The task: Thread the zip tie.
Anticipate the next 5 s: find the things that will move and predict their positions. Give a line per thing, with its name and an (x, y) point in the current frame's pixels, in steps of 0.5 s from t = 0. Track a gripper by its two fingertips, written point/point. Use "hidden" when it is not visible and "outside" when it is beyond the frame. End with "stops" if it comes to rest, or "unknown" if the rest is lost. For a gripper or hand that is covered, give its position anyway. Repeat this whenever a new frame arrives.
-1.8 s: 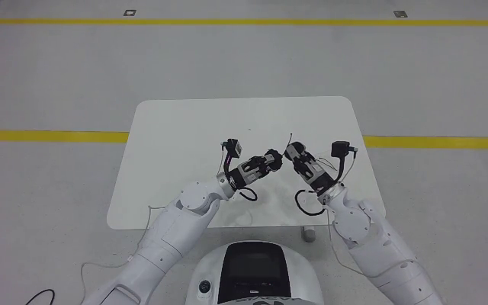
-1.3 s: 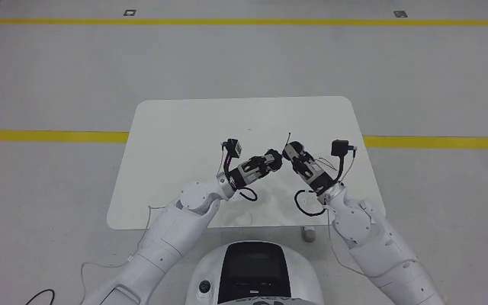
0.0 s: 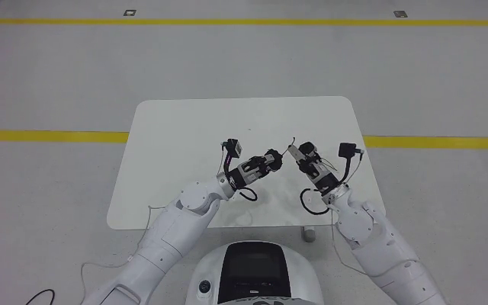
black zip tie: (288, 149) (277, 143) (273, 141) (293, 153) (294, 154) (297, 156) (296, 155) (294, 154) (291, 153) (293, 155) (292, 159)
robot's left gripper: (280, 155)/(280, 155) (271, 151)/(271, 151) (267, 149)/(267, 149) (285, 161)/(285, 161) stops
robot's right gripper: (288, 147)/(300, 146) (294, 145)/(300, 151) (310, 143)/(297, 159) (311, 145)/(289, 169) (317, 145)/(285, 174) (319, 144)/(284, 174) (321, 143)/(283, 176) (304, 150)/(282, 172) (291, 159)/(289, 161) (290, 160)/(290, 160) (294, 156)/(294, 157)

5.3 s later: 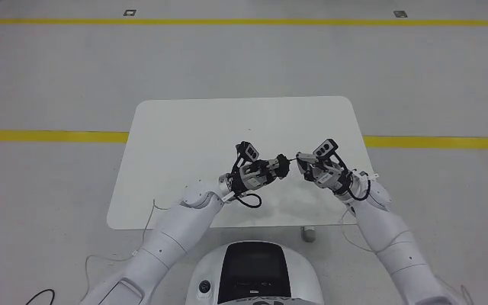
robot's right gripper: (296, 155)/(295, 155) (296, 155)/(296, 156) (299, 154)/(298, 155) (301, 153)/(300, 154) (302, 152)/(302, 153) (303, 152)/(303, 152) (305, 150)/(305, 151) (306, 151)/(306, 152) stops

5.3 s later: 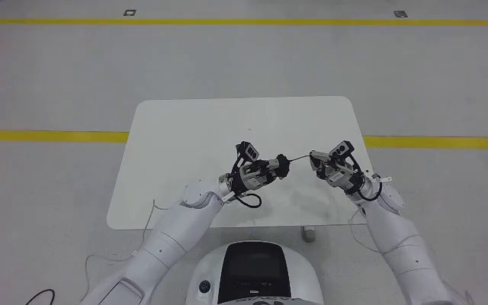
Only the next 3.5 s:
black zip tie: (299, 158) (299, 158) (296, 160) (291, 162) (290, 159) (287, 155) (284, 154) (281, 152)
robot's left gripper: (289, 161)/(288, 161) (289, 161)/(288, 161) (289, 161)/(288, 161) (289, 161)/(288, 161) (289, 160)/(289, 160) (286, 154)/(286, 154) (278, 151)/(278, 151) (278, 151)/(278, 151)
robot's right gripper: (309, 152)/(309, 152) (310, 152)/(309, 152) (312, 151)/(312, 151) (318, 149)/(317, 150) (334, 139)/(309, 160) (350, 138)/(319, 156) (360, 134)/(328, 152) (360, 134)/(328, 152)

